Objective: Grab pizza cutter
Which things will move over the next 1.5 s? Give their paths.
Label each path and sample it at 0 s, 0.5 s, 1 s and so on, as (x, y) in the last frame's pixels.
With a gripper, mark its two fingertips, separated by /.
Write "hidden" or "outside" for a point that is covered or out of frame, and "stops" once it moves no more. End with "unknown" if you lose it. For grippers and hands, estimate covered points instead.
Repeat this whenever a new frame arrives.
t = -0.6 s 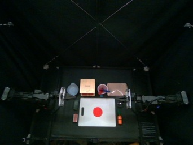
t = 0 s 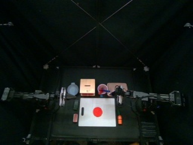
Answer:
right gripper: (117, 104)/(116, 103) (112, 100)/(112, 98) (108, 95)/(108, 94) (105, 94)/(105, 91)

